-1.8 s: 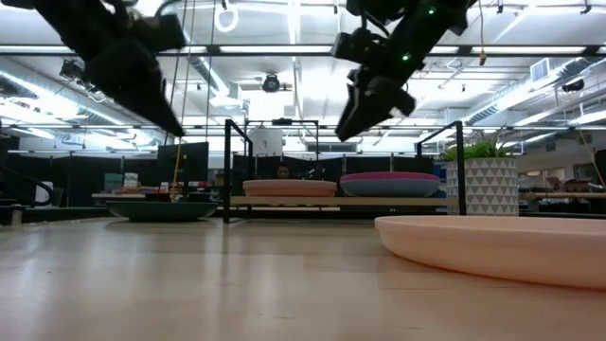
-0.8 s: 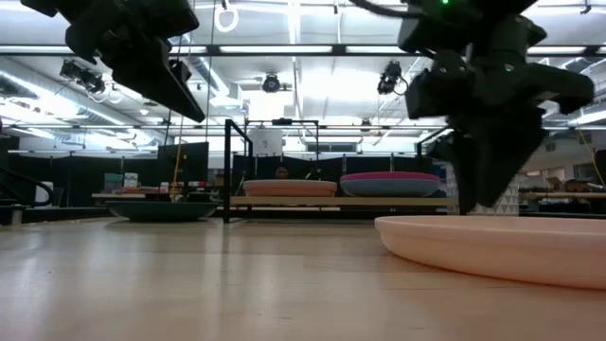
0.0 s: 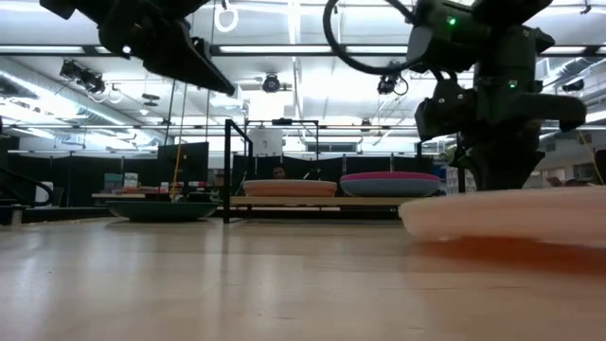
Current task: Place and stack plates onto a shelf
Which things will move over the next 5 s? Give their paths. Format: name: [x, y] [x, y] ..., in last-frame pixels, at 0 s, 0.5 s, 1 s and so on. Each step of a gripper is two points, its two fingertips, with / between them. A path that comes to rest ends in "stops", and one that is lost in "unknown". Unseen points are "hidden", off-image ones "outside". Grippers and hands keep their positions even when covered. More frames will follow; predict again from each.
peach plate: [542, 216] [456, 188] [423, 144] [415, 135] [407, 121] [388, 116] [366, 113] [357, 111] [356, 112] [352, 114] [347, 118]
robot's left gripper: [235, 92]/[228, 90] [256, 94]/[237, 100] [302, 116]/[292, 139] [339, 117]/[328, 151] [356, 128]/[352, 142] [347, 143]/[344, 152] [321, 134]/[319, 142] [313, 127]/[310, 134] [314, 128]/[311, 136] [312, 128]/[310, 136] [285, 76]/[278, 94]
robot's right gripper: [493, 224]/[492, 224] [426, 192]/[426, 192] [407, 175]/[407, 175] [397, 169]/[397, 169] [398, 167]/[398, 168] [381, 122]/[379, 128] [411, 76]/[395, 80] [411, 81]/[393, 83] [438, 63]/[413, 72] [413, 104]/[404, 104] [420, 109]/[412, 109]

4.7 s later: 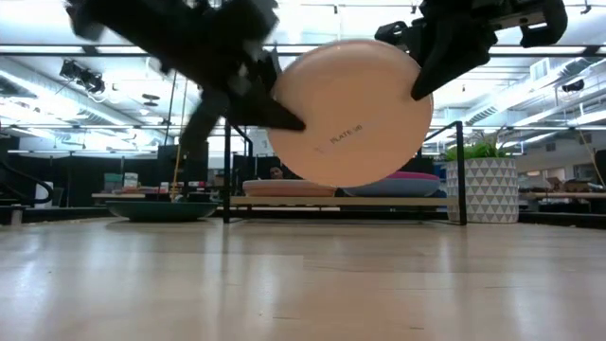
peach plate: [350, 114] [346, 121] [315, 139] [291, 157] [289, 172] [289, 179] stops
robot's left gripper: [310, 109]/[306, 123] [249, 60]/[242, 72] [198, 95]/[191, 101] [181, 73]/[178, 74] [179, 71]/[177, 70] [180, 72]/[178, 70] [192, 84]/[193, 85] [196, 90]/[196, 93] [196, 95]/[191, 97] [218, 87]/[215, 94] [253, 81]/[251, 87]
robot's right gripper: [413, 101]/[407, 102] [398, 107]/[392, 106] [334, 130]/[331, 125] [314, 164]/[311, 160] [314, 176]/[310, 171] [319, 148]/[315, 140] [309, 158]/[309, 153] [308, 170]/[308, 164] [356, 150]/[349, 149] [541, 178]/[519, 184] outside

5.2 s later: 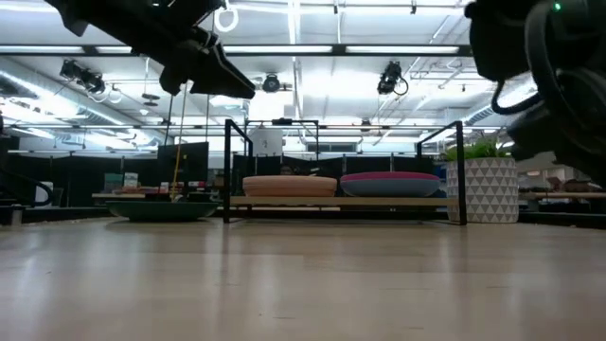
pale green plate: hidden hidden [576, 174] [501, 137] [467, 123] [454, 112] [438, 91] [422, 71] [384, 102] [369, 93] [358, 94]
robot's left gripper: [255, 88]/[254, 93] [261, 78]/[253, 80] [281, 70]/[264, 81] [331, 80]/[322, 103] [355, 83]/[345, 110] [352, 82]/[343, 110] [357, 92]/[346, 118] [351, 94]/[346, 105] [329, 119]/[325, 128] [324, 102]/[322, 110] [318, 112]/[315, 120]
robot's right gripper: outside outside [517, 194]/[516, 194] [452, 179]/[452, 181] [438, 172]/[438, 173] [435, 169]/[435, 170] [427, 164]/[427, 167] [409, 115]/[409, 123] [401, 31]/[393, 36] [425, 55]/[401, 49] [430, 51]/[401, 39]

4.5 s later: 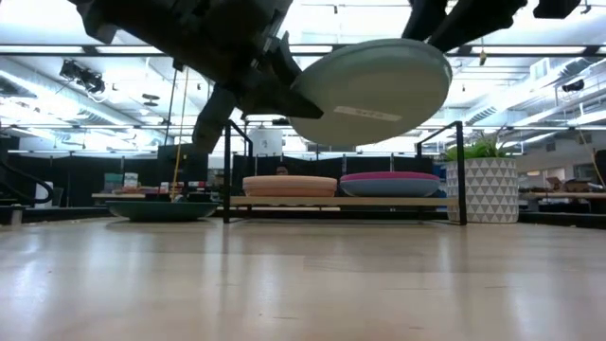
pale green plate: [369, 93] [359, 93] [351, 90] [345, 83] [333, 90] [311, 124] [292, 154] [295, 162] [290, 173] [289, 180] [289, 180]
robot's left gripper: [325, 103]/[322, 111] [317, 113]/[315, 121] [320, 88]/[319, 95] [313, 54]/[314, 67] [240, 46]/[242, 56] [192, 54]/[194, 52] [188, 50]/[190, 46] [188, 51]/[190, 45] [188, 51]/[190, 45] [188, 53]/[189, 47] [185, 74]/[182, 65]
robot's right gripper: [426, 57]/[403, 53] [430, 46]/[401, 34] [398, 89]/[383, 66] [385, 80]/[381, 74] [353, 97]/[351, 91] [314, 129]/[313, 124] [309, 160]/[307, 155] [317, 166]/[311, 155] [311, 155]/[306, 143] [333, 147]/[328, 135] [335, 113]/[334, 106]

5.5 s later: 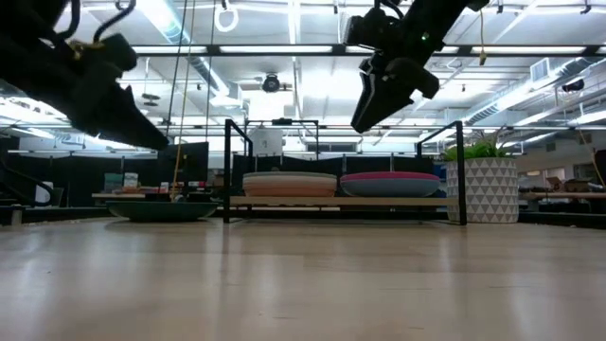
dark green plate: [162, 210] [162, 210] [162, 210] [162, 210] [164, 198] [171, 169] [177, 139] [245, 85] [297, 95] [326, 104] [339, 99]
robot's left gripper: [164, 146]/[169, 142] [157, 172]/[166, 172] [154, 186]/[163, 187] [157, 188]/[166, 189] [170, 194]/[177, 200] [148, 218]/[150, 222] [178, 152]/[178, 152] [237, 91]/[238, 91] [271, 93]/[271, 93] [299, 116]/[298, 117] [308, 100]/[307, 101]
robot's right gripper: [358, 131]/[354, 127] [355, 127]/[351, 123] [362, 159]/[358, 153] [369, 163]/[365, 156] [366, 160]/[362, 154] [367, 161]/[363, 154] [372, 163]/[367, 155] [389, 130]/[385, 120] [407, 71]/[400, 56] [381, 83]/[370, 48] [376, 103]/[369, 81]

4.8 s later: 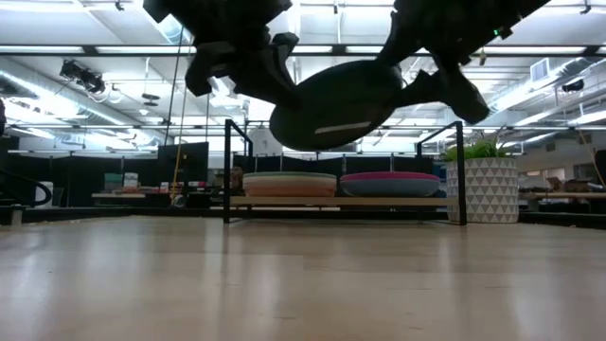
dark green plate: [336, 105] [344, 90] [368, 109] [379, 141] [390, 172] stops
robot's left gripper: [304, 107]/[303, 107] [316, 93]/[313, 96] [302, 72]/[301, 86] [268, 96]/[266, 107] [245, 71]/[243, 76] [241, 71]/[238, 76] [204, 102]/[192, 89] [24, 142]/[27, 109] outside outside outside
robot's right gripper: [381, 109]/[368, 79] [378, 104]/[372, 90] [391, 121]/[387, 110] [397, 146]/[395, 137] [395, 175]/[392, 164] [378, 135]/[376, 118] [385, 134]/[373, 133] [364, 157]/[352, 145] [345, 146]/[336, 132] [345, 140]/[337, 126] [347, 139]/[338, 124]

